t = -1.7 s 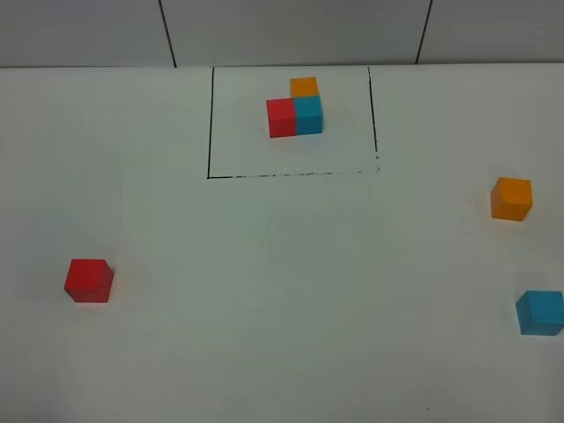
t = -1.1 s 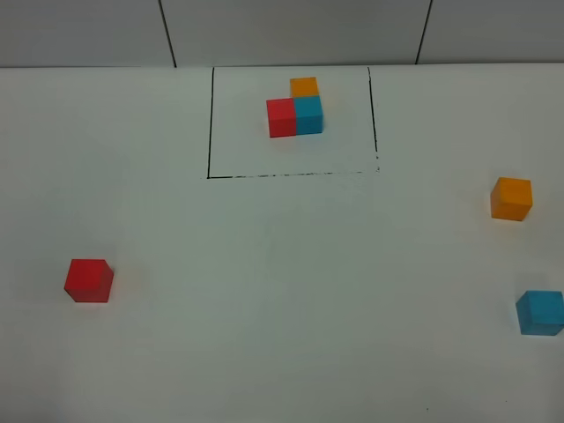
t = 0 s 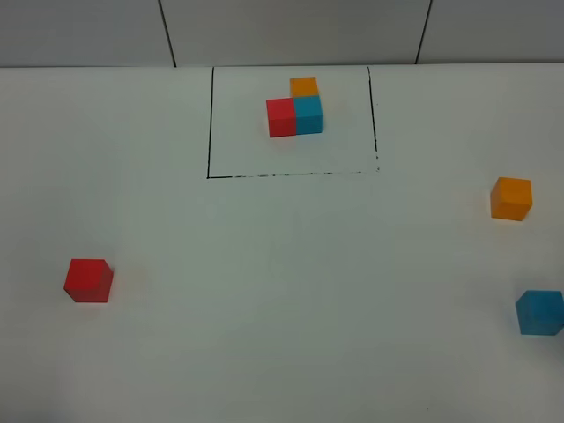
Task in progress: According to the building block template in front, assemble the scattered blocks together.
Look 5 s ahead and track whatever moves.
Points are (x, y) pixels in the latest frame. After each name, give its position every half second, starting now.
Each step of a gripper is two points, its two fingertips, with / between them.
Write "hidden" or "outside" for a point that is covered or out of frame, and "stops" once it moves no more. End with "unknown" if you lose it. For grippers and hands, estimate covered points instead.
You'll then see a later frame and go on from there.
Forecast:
orange cube: (511, 198) (511, 198) (511, 198) (511, 198) (511, 198) (506, 199) (448, 199) (372, 199) (321, 197) (320, 192) (319, 188)
right gripper: outside outside (469, 185)/(549, 194) (466, 181)/(546, 186) (464, 198)/(542, 199) (479, 207)/(528, 207) (436, 210)/(463, 202) (367, 212)/(379, 194) (321, 212)/(322, 188) (321, 207)/(322, 184) (320, 204)/(321, 180)

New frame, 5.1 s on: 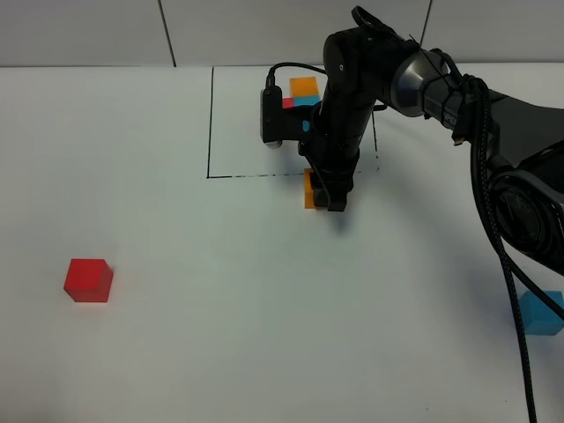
right gripper: (320, 204)/(321, 180) (328, 196)/(335, 167) (335, 187)/(349, 155) (360, 191)/(404, 153) (424, 236)/(466, 200) (474, 281)/(513, 247) (495, 304)/(535, 273) (506, 315)/(550, 288) (511, 317)/(559, 294) (512, 320)/(562, 299) (503, 320)/(562, 306)

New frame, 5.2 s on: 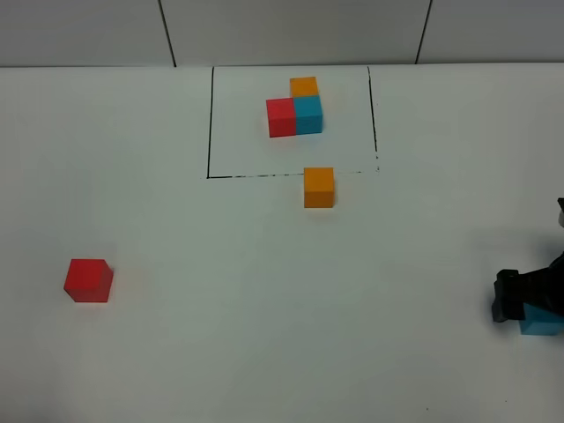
blue cube: (540, 313) (540, 313) (534, 316) (433, 283) (332, 249) (324, 241) (316, 234) (320, 226) (324, 219) stops
right gripper: (498, 320)/(562, 308) (501, 328)/(562, 319) (515, 335)/(554, 337) (414, 302)/(453, 302) (313, 269)/(352, 267) (305, 261)/(342, 259) (297, 253)/(333, 251) (301, 246)/(337, 244) (307, 238)/(342, 236) stops

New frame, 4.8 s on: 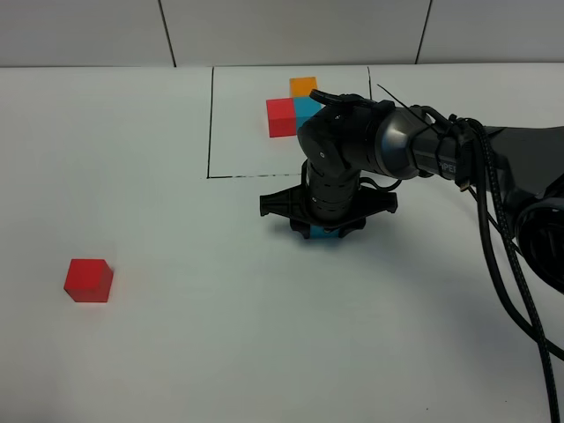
right gripper: (307, 237)/(341, 236) (306, 237)/(340, 236) (304, 236)/(338, 235) (301, 235)/(336, 235) (300, 236)/(336, 234) (302, 234)/(337, 232) (302, 233)/(337, 231) (301, 232)/(336, 232) (302, 237)/(339, 235) (280, 221)/(359, 214) (372, 206)/(458, 200)

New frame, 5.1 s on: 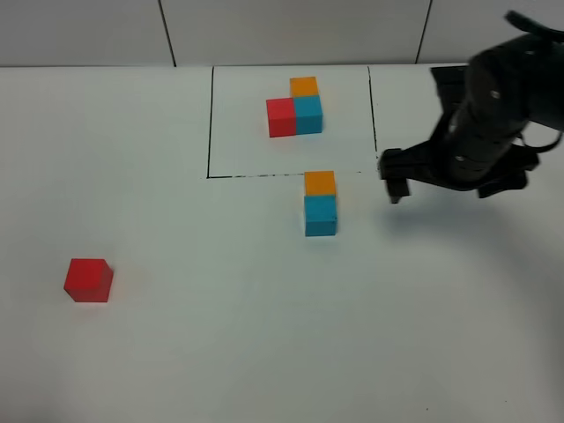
right gripper: (395, 202)/(482, 197) (522, 232)/(562, 229) outside outside outside outside outside outside outside outside outside

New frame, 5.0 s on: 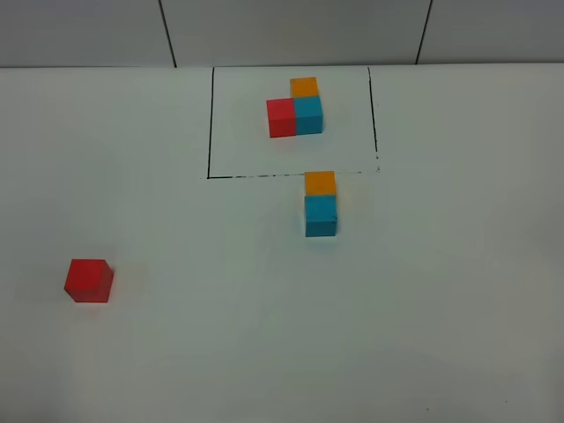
left gripper: outside outside outside outside outside (50, 265)/(0, 260) (69, 275)/(7, 269) (97, 288)/(18, 282) (106, 272)/(23, 267) (117, 291)/(38, 285) (124, 305)/(50, 301)

